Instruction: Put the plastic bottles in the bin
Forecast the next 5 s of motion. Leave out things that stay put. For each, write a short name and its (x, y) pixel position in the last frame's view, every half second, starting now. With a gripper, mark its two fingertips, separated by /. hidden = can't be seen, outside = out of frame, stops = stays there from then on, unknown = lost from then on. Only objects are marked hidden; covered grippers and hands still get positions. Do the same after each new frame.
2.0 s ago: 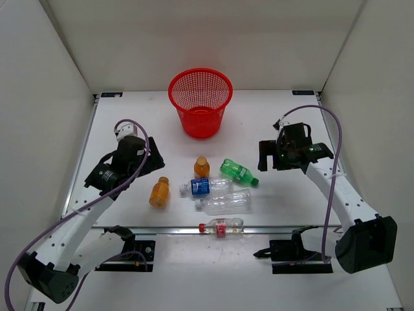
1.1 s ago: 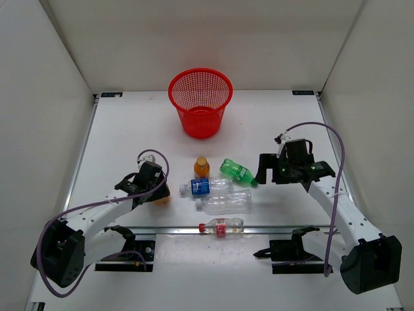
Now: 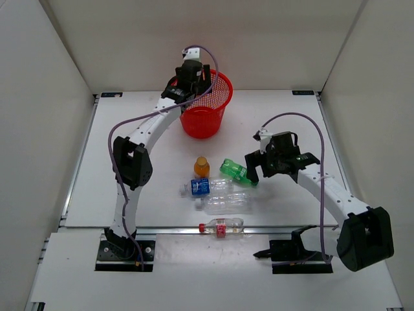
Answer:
orange juice bottle: hidden (193, 106) (192, 112) (193, 120) stops
green plastic bottle: (239, 172) (239, 174) (239, 160) (238, 128) (211, 89) (202, 99) (202, 111) stops
orange juice bottle: (202, 168) (202, 168) (202, 168) (202, 168) (202, 168) (202, 168) (202, 168) (202, 168) (202, 167) (204, 159) (206, 84)
robot's left gripper: (190, 85)/(208, 84) (172, 108)/(195, 108) (144, 191)/(165, 186) (144, 189)/(164, 184) (145, 194)/(165, 187) (148, 192)/(168, 188) (170, 171)/(191, 175) (191, 167)/(210, 175) (194, 165)/(212, 172) (197, 153)/(212, 158) (192, 55)/(211, 56)
robot's right gripper: (247, 176)/(267, 166) (232, 172)/(246, 157) (232, 173)/(242, 163) (231, 135)/(241, 124) (196, 71)/(205, 59) (196, 83)/(210, 66) (245, 125)/(268, 112) (276, 155)/(300, 154) (276, 161)/(300, 160) (279, 167)/(303, 166) (278, 170)/(303, 170)

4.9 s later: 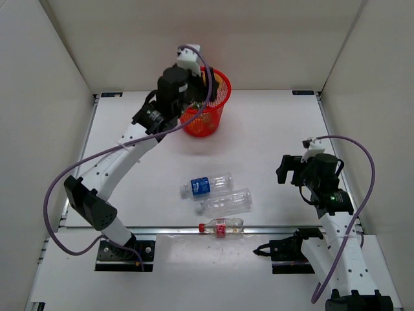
orange juice bottle: (210, 79) (194, 98) (188, 105) stops
clear bottle with blue label: (207, 186) (207, 186) (207, 186) (207, 186) (207, 186) (203, 179) (187, 136) (194, 85) (197, 100) (198, 106) (198, 106)
robot's left gripper: (198, 80)/(217, 83) (184, 76)/(205, 74) (162, 117)/(185, 117) (142, 194)/(162, 188) (143, 201)/(162, 194) (143, 202)/(162, 195) (140, 201)/(160, 194) (140, 197)/(160, 189) (142, 195)/(162, 188) (164, 187)/(183, 188) (207, 187)/(220, 200)
robot's right gripper: (278, 170)/(303, 170) (278, 172)/(302, 171) (255, 177)/(277, 169) (225, 182)/(239, 164) (211, 185)/(218, 163) (207, 188)/(210, 173) (190, 143)/(194, 129) (197, 93)/(205, 82) (196, 99)/(209, 82) (209, 107)/(229, 89) (265, 156)/(289, 155)

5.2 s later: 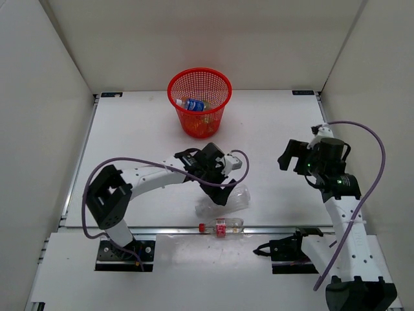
large clear unlabelled bottle: (223, 201) (230, 178) (224, 119) (197, 58) (203, 88) stops
small bottle with red cap and label: (221, 227) (221, 227) (221, 227) (221, 227) (221, 227) (222, 227) (224, 227) (231, 216) (237, 195) (247, 183) (247, 184)
robot's left gripper: (214, 189)/(225, 204) (219, 187)/(228, 197) (229, 110)/(243, 116) (195, 62)/(208, 57) (190, 76)/(210, 71) (149, 171)/(171, 168) (136, 198)/(158, 192) (135, 195)/(156, 188) (136, 193)/(157, 186) (139, 192)/(160, 185) (141, 193)/(162, 187)
robot's right gripper: (280, 159)/(305, 163) (287, 165)/(311, 172) (289, 166)/(314, 173) (287, 166)/(313, 171) (267, 172)/(291, 165) (220, 206)/(229, 184) (210, 226)/(212, 203) (216, 229)/(219, 206) (224, 205)/(232, 183) (233, 171)/(253, 158) (242, 167)/(265, 173)

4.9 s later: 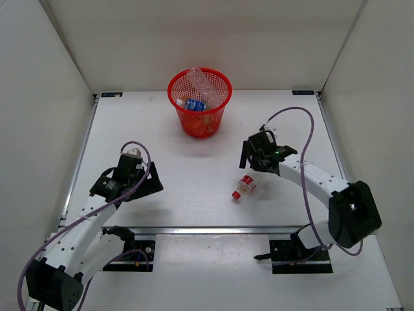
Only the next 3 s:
small bottle with red cap and label: (247, 184) (248, 185) (232, 115) (209, 93) (200, 106) stops
robot's left gripper: (141, 193)/(162, 187) (140, 193)/(161, 187) (139, 191)/(160, 184) (140, 190)/(160, 182) (139, 177)/(159, 170) (134, 162)/(156, 155) (129, 158)/(151, 151)
robot's right gripper: (245, 164)/(269, 168) (245, 176)/(261, 182) (228, 104)/(244, 103) (195, 82)/(207, 72) (190, 87)/(210, 71) (272, 126)/(298, 127) (288, 167)/(314, 172)

